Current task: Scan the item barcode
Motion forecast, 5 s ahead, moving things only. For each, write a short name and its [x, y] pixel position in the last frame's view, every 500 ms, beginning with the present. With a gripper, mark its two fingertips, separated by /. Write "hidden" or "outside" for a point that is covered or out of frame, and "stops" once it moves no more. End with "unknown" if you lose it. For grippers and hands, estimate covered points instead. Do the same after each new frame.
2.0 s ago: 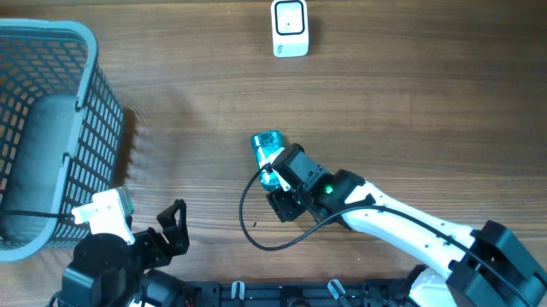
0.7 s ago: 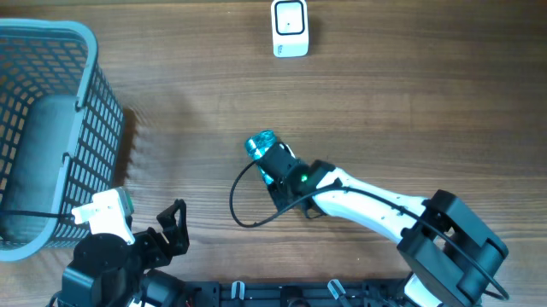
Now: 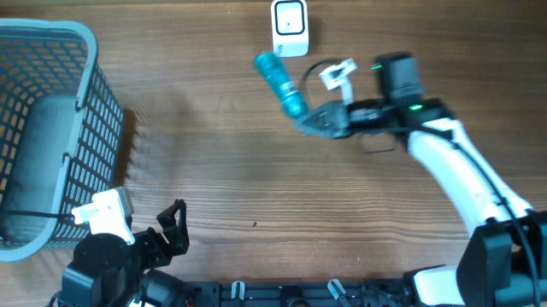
blue mouthwash bottle: [284, 88] [319, 55] [334, 45] [347, 37] [350, 36] [330, 30] [307, 28] [281, 31] [271, 30] [274, 26] [277, 22]
robot's right gripper: [302, 121]/[305, 120] [330, 87]/[328, 92] [341, 62]/[338, 73] [355, 53]/[352, 67] [357, 46]/[353, 60] [346, 32]/[343, 41] [294, 54]/[302, 53] [289, 54]/[298, 46] [295, 35]/[300, 23] [299, 36]/[303, 25] [306, 29]/[310, 18]

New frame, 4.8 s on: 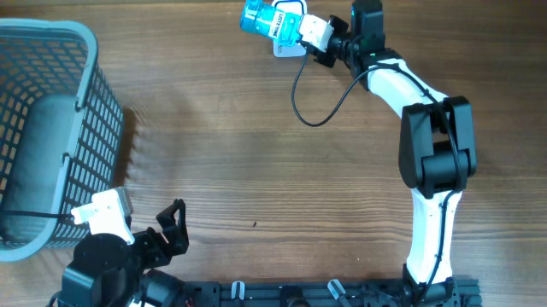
blue mouthwash bottle: [275, 24] [280, 20] [286, 17] [293, 15] [291, 10] [287, 14] [296, 9] [353, 4] [449, 20] [471, 60] [492, 99]
robot's right gripper: [299, 38]/[303, 27] [307, 25]/[311, 14] [306, 33]/[311, 22] [315, 33]/[320, 23] [313, 28]/[317, 18] [309, 30]/[314, 21] [310, 24]/[314, 14] [368, 9]/[377, 6] [465, 45]/[477, 48] [502, 89]/[513, 94] [495, 117]/[506, 123]

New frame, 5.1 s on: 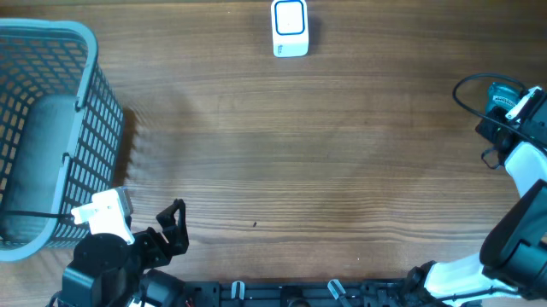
robot's left gripper: [132, 215]/[180, 204] [132, 214]/[180, 203] [132, 213]/[180, 203] [128, 195]/[176, 183] [126, 215]/[175, 202] [101, 190]/[146, 170] [113, 165]/[153, 152] [139, 163]/[183, 162] stops
robot's right gripper: [494, 120]/[504, 126] [473, 136]/[487, 145] [476, 115]/[504, 137] [409, 134]/[454, 138] [407, 148]/[453, 151] [407, 148]/[452, 152] [406, 149]/[451, 153] [406, 149]/[451, 153] [406, 149]/[451, 153] [406, 149]/[451, 153] [378, 150]/[423, 139]

